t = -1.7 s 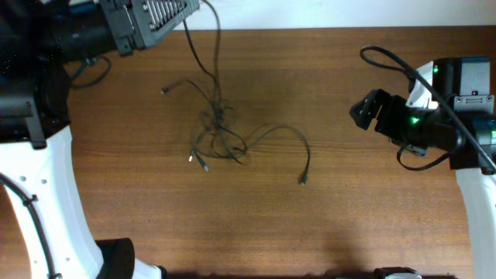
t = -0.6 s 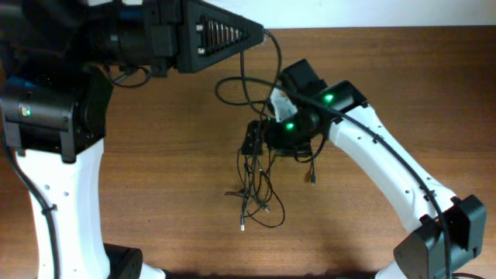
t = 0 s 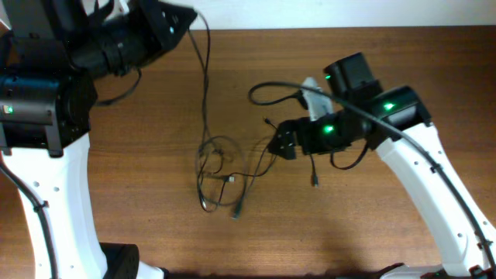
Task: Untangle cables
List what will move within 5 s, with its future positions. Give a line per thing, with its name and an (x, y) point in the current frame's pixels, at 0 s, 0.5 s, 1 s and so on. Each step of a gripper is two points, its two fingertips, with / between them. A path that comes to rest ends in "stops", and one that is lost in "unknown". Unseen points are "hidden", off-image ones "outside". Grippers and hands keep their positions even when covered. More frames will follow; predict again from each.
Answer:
thin black cable: (206, 126) (210, 111) (213, 95) (222, 96) (237, 117) (242, 129) (236, 131) (232, 128) (232, 128) (232, 128) (222, 126)
long black cable: (252, 167) (250, 159) (249, 151) (251, 153) (258, 164) (261, 175) (259, 184) (252, 182) (252, 182) (251, 181) (262, 173)
thick black USB cable: (221, 177) (221, 157) (220, 138) (226, 137) (239, 158) (246, 175) (243, 186) (234, 180) (233, 180) (233, 178) (249, 172)
robot's left gripper: (194, 14)/(194, 14) outside outside (213, 3)/(213, 3) (217, 23)/(217, 23) (221, 34)/(221, 34) (217, 22)/(217, 22) (216, 21)/(216, 21) (215, 19)/(215, 19) (214, 17)/(214, 17) (210, 16)/(210, 16)
robot's right gripper: (271, 148)/(305, 145) (250, 130)/(287, 126) (225, 119)/(261, 112) (229, 120)/(264, 120) (270, 98)/(305, 105) (261, 117)/(295, 124) (256, 151)/(291, 153) (238, 144)/(272, 149) (238, 151)/(271, 158) (235, 162)/(268, 166) (275, 164)/(275, 164)

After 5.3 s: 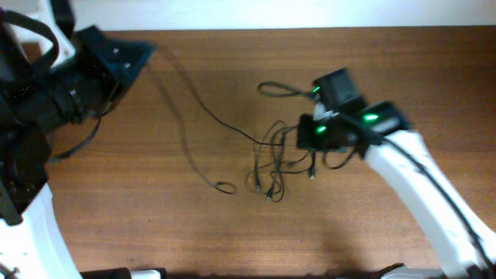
thin black cable: (209, 124) (172, 99) (150, 119) (136, 141) (131, 155) (141, 149) (141, 153) stops
long black cable: (283, 159) (365, 99) (369, 114) (366, 140) (335, 150) (318, 159) (314, 161) (314, 161) (314, 161) (314, 161) (310, 158)
thick black USB cable: (273, 161) (311, 118) (289, 131) (271, 159) (257, 170) (255, 157) (254, 153) (254, 153) (254, 153) (254, 153) (253, 148)
robot's left gripper: (147, 51)/(147, 51) (59, 90)/(59, 90) (47, 104)/(47, 104) (53, 128)/(53, 128) (64, 129)/(64, 129) (98, 114)/(102, 110) (93, 122)/(128, 95) (105, 126)/(140, 102) (109, 125)/(143, 101) stops
robot's right gripper: (304, 137)/(304, 137) (465, 57)/(465, 57) outside outside outside (408, 85)/(449, 102) (294, 109)/(330, 107) (226, 120)/(249, 119) (221, 120)/(239, 118) (226, 126)/(243, 127) (233, 125)/(233, 125)

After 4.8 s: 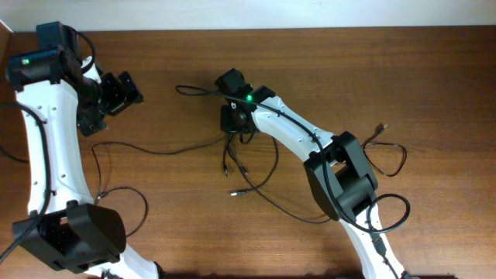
thin black cable: (139, 155) (147, 149) (155, 154) (167, 159) (182, 157) (187, 152) (183, 162) (182, 162) (182, 161) (186, 156) (191, 151)
long black cable: (314, 161) (302, 151) (281, 140) (262, 134) (262, 138) (266, 137) (264, 137) (262, 137) (260, 140) (264, 144) (269, 148)
thick black USB cable: (254, 153) (252, 138) (233, 130) (223, 128) (240, 127) (253, 116) (243, 122) (239, 124) (240, 123) (250, 119) (261, 115)
robot's left gripper: (109, 125)/(143, 101) (109, 125)/(143, 101) (110, 125)/(144, 100) (141, 111)/(170, 92) (184, 98)/(194, 90) (203, 97)/(211, 94) (216, 94)/(223, 95) (217, 92)/(224, 93) (224, 91)/(231, 96) (201, 97)/(201, 97) (183, 102)/(206, 97)
robot's right gripper: (232, 124)/(234, 124) (228, 94)/(228, 94) (274, 69)/(275, 69) (206, 91)/(206, 90) (209, 93)/(209, 93) (248, 75)/(248, 75) (225, 88)/(225, 88) (218, 88)/(218, 88) (216, 88)/(216, 88) (227, 84)/(227, 84) (273, 80)/(273, 80)

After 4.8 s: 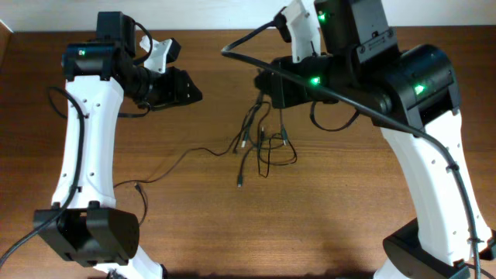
thin black cable: (190, 150) (193, 151) (195, 152) (197, 152) (183, 140) (152, 114) (118, 111) (119, 108) (140, 93) (134, 96) (127, 99)
long black cable: (269, 147) (269, 148) (269, 149) (269, 149) (267, 143) (262, 131) (267, 138) (277, 157) stops
thick black USB cable: (262, 115) (261, 116) (260, 116) (262, 119) (278, 122) (309, 126) (333, 142) (341, 159) stops
robot's left gripper: (186, 100)/(202, 96) (197, 107)/(221, 103) (232, 109)/(250, 119) (249, 117)/(250, 117) (212, 59)/(212, 59) (46, 35)/(46, 35) outside (40, 44)/(40, 44) outside outside (50, 27)/outside
robot's right gripper: (260, 83)/(260, 83) (265, 77)/(266, 77) (258, 77)/(258, 77) (256, 78)/(256, 78) (290, 90)/(290, 90) (356, 86)/(356, 86) (392, 83)/(398, 86) (341, 88)/(382, 102) (311, 99)/(351, 108) (300, 112)/(340, 116) (300, 114)/(339, 118)

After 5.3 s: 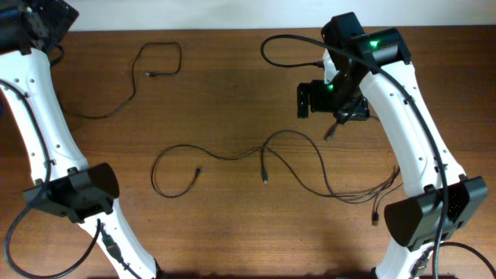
thin black cable: (124, 101) (124, 101) (124, 101) (123, 101) (116, 100) (107, 63) (128, 28) (173, 25) (173, 42) (136, 61) (107, 76)
robot's left gripper: (40, 52)/(66, 16) (100, 62)/(133, 45) (124, 92)/(149, 82) (128, 98)/(138, 95) (129, 98)/(129, 98) (117, 39)/(117, 39) outside outside outside (20, 53)/(50, 33) (60, 103)/(89, 82)

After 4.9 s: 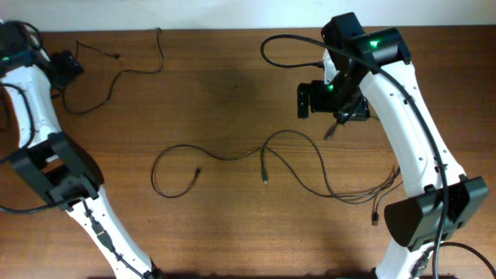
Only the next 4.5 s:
thin black cable: (107, 76) (107, 78) (107, 79) (84, 50) (89, 54) (89, 54) hidden (89, 54) stops
robot's left gripper: (49, 91)/(79, 70) (69, 123)/(88, 106) (70, 113)/(74, 110) (8, 33)/(24, 27) (21, 53)/(55, 36) (75, 40)/(102, 14) (172, 68)/(209, 65) (237, 93)/(270, 111) (237, 121)/(264, 143) (248, 119)/(264, 149)
robot's right gripper: (300, 115)/(340, 118) (300, 115)/(340, 118) (300, 115)/(340, 118) (300, 115)/(340, 118) (300, 115)/(340, 118) (295, 106)/(334, 109) (342, 93)/(382, 104) (427, 84)/(467, 110) stops

